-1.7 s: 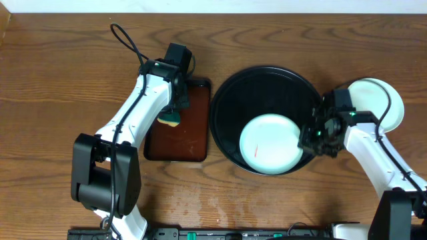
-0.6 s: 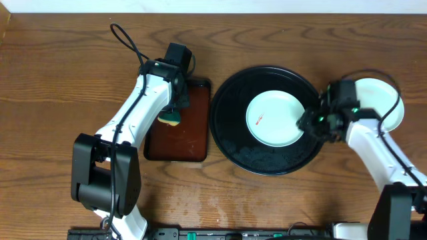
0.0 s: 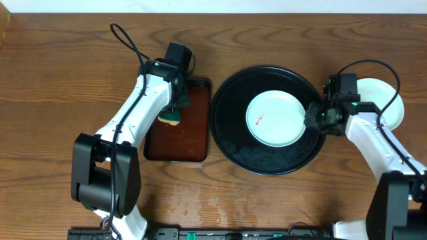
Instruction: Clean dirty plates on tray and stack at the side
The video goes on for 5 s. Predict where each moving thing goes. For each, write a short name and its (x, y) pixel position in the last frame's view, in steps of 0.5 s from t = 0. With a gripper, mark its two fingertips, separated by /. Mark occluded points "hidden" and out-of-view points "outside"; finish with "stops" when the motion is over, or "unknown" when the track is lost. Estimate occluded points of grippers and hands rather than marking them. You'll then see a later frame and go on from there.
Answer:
green and yellow sponge: (171, 109) (171, 109) (171, 109) (171, 109) (172, 106) (175, 102) (225, 96) (255, 107) (262, 111) (265, 113) (268, 114)
robot's left gripper: (169, 100)/(171, 100) (169, 100)/(171, 100) (169, 100)/(171, 100) (169, 100)/(171, 100) (169, 99)/(171, 99) (174, 96)/(176, 96) (223, 82)/(225, 83) (259, 97)/(260, 97) (257, 104)/(258, 104) (258, 108)/(260, 108) (267, 111)/(269, 111)
robot's right gripper: (308, 119)/(315, 122) (303, 125)/(308, 127) (302, 123)/(307, 124) (303, 122)/(306, 123) (305, 121)/(305, 121) (301, 115)/(301, 115) (300, 117)/(300, 117) stops

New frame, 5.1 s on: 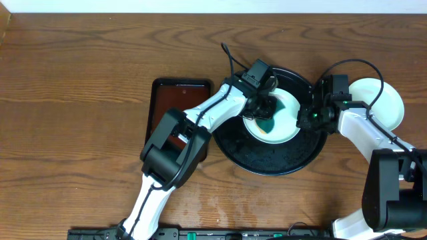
pale green plate: (272, 115) (271, 115) (270, 115) (270, 115) (270, 115) (269, 116) (269, 109) (270, 102) (270, 95) (252, 76) (256, 80)
green and yellow sponge: (269, 115) (240, 103) (191, 104) (178, 113) (179, 114) (179, 113) (178, 111) (178, 109) stops
robot's left gripper: (272, 113)/(273, 114) (271, 98)/(273, 98) (185, 94)/(187, 94) (174, 105)/(176, 105) (175, 107)/(177, 107) (176, 106)/(178, 106) (176, 106)/(178, 106) (176, 105)/(178, 105) (175, 98)/(177, 98) stops
robot's right gripper: (301, 120)/(301, 120) (300, 119)/(300, 119) (300, 119)/(300, 119) (300, 119)/(300, 119) (300, 119)/(300, 119) (298, 119)/(301, 119) (299, 121)/(299, 121) (314, 92)/(314, 92) (300, 85)/(300, 85) (268, 70)/(268, 70) (268, 70)/(268, 70)

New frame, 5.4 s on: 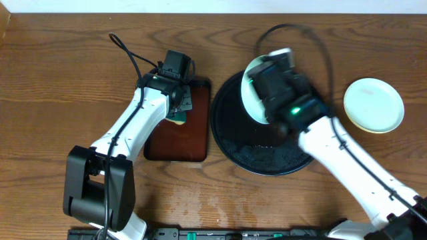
pale green plate: (266, 89) (324, 76) (392, 98) (379, 107) (376, 105) stops
robot's left gripper: (175, 99)/(177, 99) (175, 99)/(177, 99) (175, 100)/(177, 100) (175, 100)/(177, 100) (175, 100)/(177, 100) (176, 102)/(178, 101) (177, 102)/(178, 102) (177, 102)/(179, 102) (177, 102)/(179, 102) (176, 104)/(180, 104) (171, 104)/(186, 102)
robot's right gripper: (290, 79)/(290, 79) (361, 83)/(361, 83) (425, 117)/(425, 117) (407, 125)/(407, 125) (395, 110)/(405, 120) (318, 94)/(332, 98) (287, 101)/(307, 101) (283, 101)/(314, 101) stops

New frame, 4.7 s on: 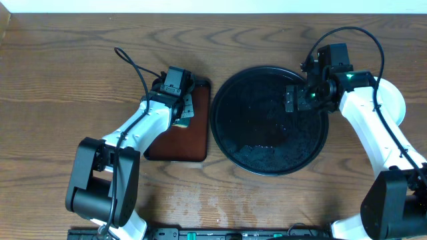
robot's left gripper: (174, 104)/(183, 103) (167, 104)/(189, 102) (167, 104)/(190, 102) (167, 104)/(190, 102) (167, 104)/(190, 102) (167, 104)/(190, 102) (167, 104)/(190, 102) (167, 104)/(190, 102) (167, 104)/(190, 102) (167, 104)/(190, 102) (151, 77)/(179, 73)
robot's right gripper: (283, 101)/(314, 101) (283, 101)/(314, 101) (283, 101)/(314, 101) (317, 82)/(360, 81) (361, 103)/(417, 105) (330, 127)/(376, 125) (314, 133)/(353, 130) (311, 138)/(349, 135) stops

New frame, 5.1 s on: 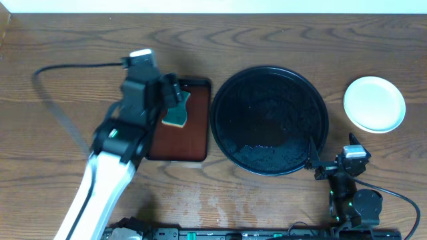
robot's left gripper: (143, 76)/(172, 72) (87, 134)/(122, 125) (70, 184)/(103, 171) (79, 138)/(112, 135) (102, 129)/(129, 127) (108, 129)/(134, 127) (116, 134)/(140, 130) (120, 137)/(144, 133) stops

